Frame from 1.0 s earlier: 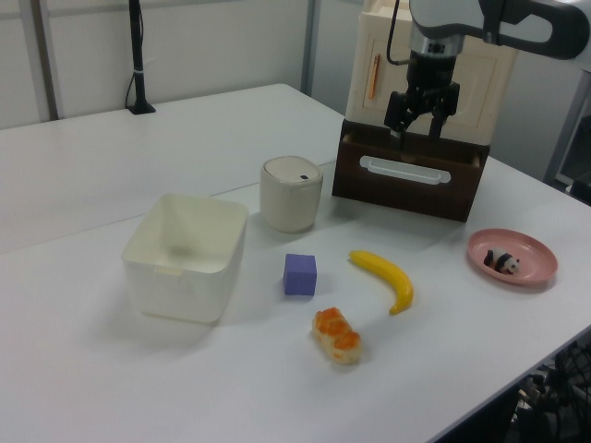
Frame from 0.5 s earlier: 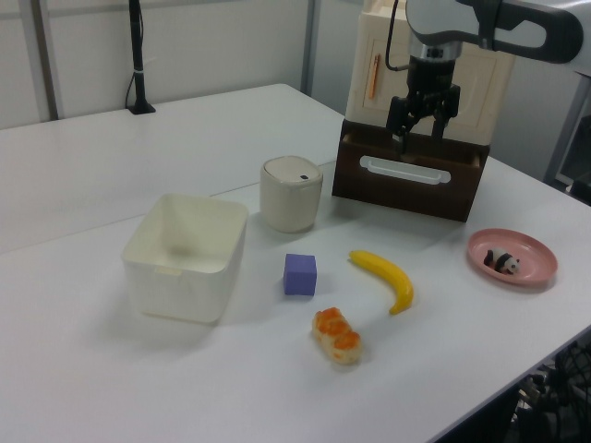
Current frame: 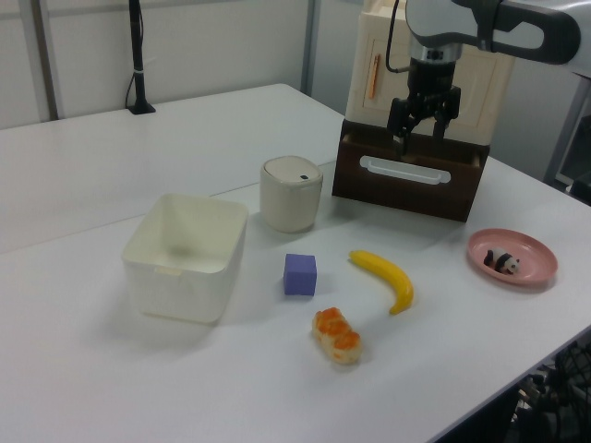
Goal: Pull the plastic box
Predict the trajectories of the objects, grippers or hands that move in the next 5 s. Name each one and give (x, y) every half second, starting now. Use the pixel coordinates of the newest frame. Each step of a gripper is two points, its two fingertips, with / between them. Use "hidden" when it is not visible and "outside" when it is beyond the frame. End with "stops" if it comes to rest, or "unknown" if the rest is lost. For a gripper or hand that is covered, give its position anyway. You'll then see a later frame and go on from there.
gripper: (437, 143)/(403, 154) (441, 142)/(406, 152) (439, 144)/(404, 155) (436, 144)/(402, 155) (440, 143)/(405, 153) (441, 143)/(406, 153) (441, 143)/(407, 153) (422, 156)/(389, 167) (356, 179)/(329, 192) (256, 198)/(236, 220) (209, 213)/(193, 240)

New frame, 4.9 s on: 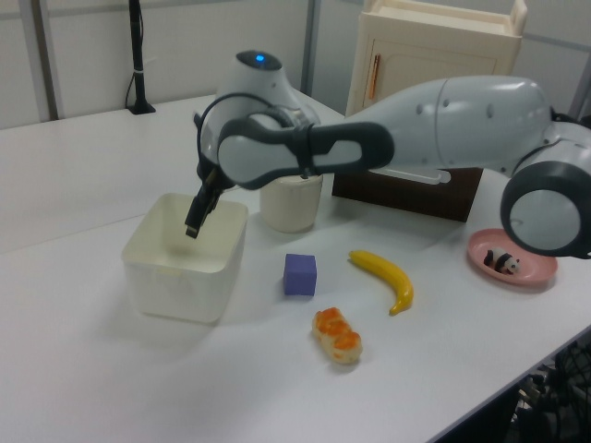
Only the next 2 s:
white plastic box: (186, 258) (195, 258) (222, 264) stops
gripper: (210, 208)/(192, 234) (243, 227)/(242, 253) (274, 213)/(277, 236) (337, 145)/(317, 161) (414, 139)/(386, 148)

